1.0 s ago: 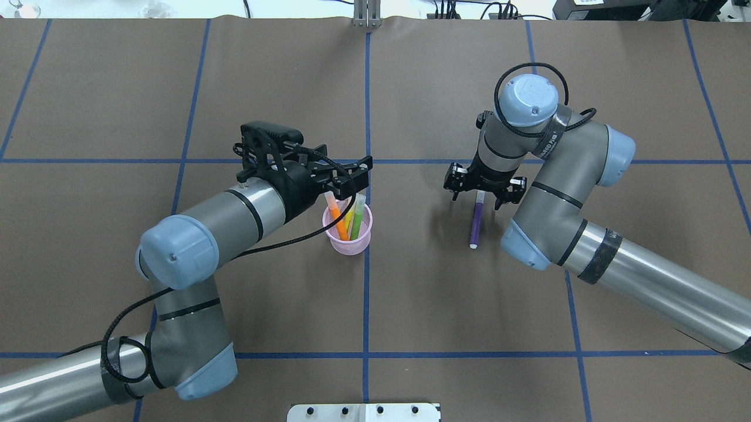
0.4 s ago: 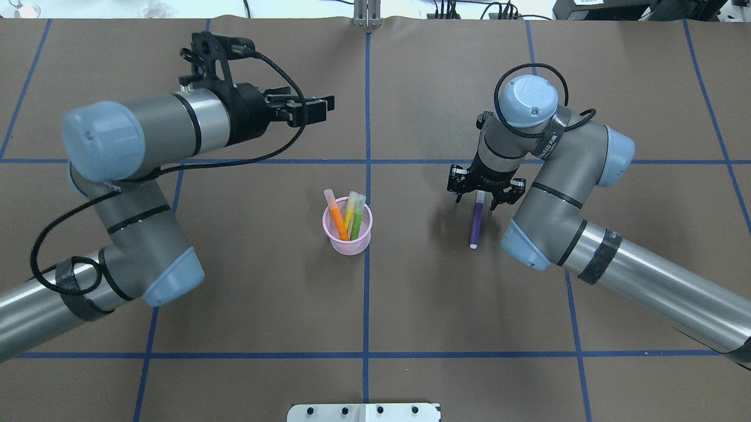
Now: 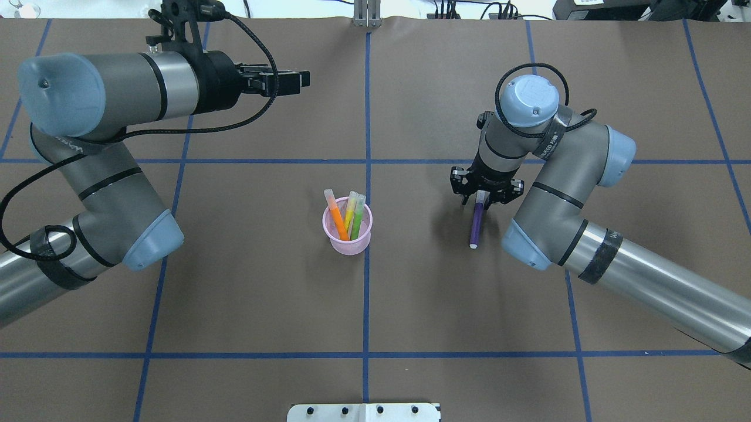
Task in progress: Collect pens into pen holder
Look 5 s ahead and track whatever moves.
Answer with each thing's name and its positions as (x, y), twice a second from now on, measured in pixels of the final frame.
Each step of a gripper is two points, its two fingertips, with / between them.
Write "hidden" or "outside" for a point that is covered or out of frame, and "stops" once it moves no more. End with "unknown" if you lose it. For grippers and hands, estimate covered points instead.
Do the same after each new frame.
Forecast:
purple pen: (476, 219) (476, 219) (477, 219) (472, 203) (446, 158) (418, 163) (389, 173) (360, 183) (346, 187) (342, 200) (341, 217)
robot's left gripper: (271, 70)/(309, 78) (266, 67)/(304, 74) (268, 67)/(301, 73) (243, 53)/(275, 57) (172, 38)/(210, 48) (145, 40)/(187, 53) (139, 47)/(180, 59) (134, 55)/(176, 67) (134, 59)/(175, 70) stops
robot's right gripper: (463, 203)/(486, 208) (467, 205)/(487, 209) (473, 207)/(482, 208) (468, 189)/(476, 190) (442, 137)/(450, 139) (413, 104)/(421, 105) (367, 143)/(374, 140) (348, 169)/(355, 165) (335, 173)/(343, 170) (334, 183)/(341, 179) (323, 190)/(351, 177)

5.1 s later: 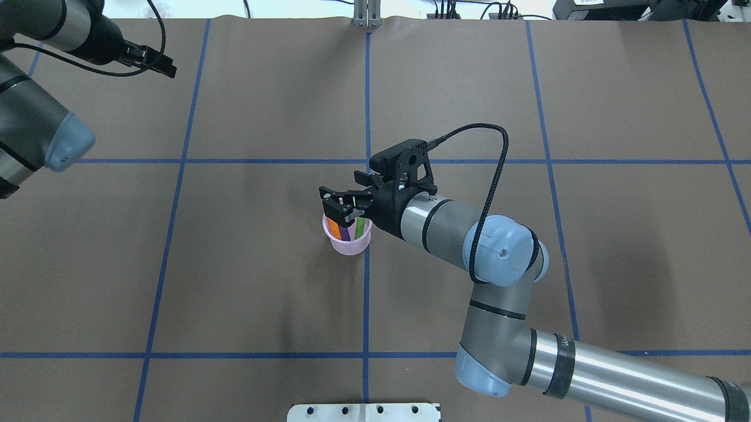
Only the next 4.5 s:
robot's left gripper: (135, 62)/(174, 73) (97, 38)/(139, 49) (24, 24)/(69, 42) outside outside outside outside outside outside outside
robot's right gripper: (321, 191)/(353, 176) (351, 161)/(394, 144) (478, 102)/(524, 97) (647, 96)/(696, 86) outside outside outside outside outside outside

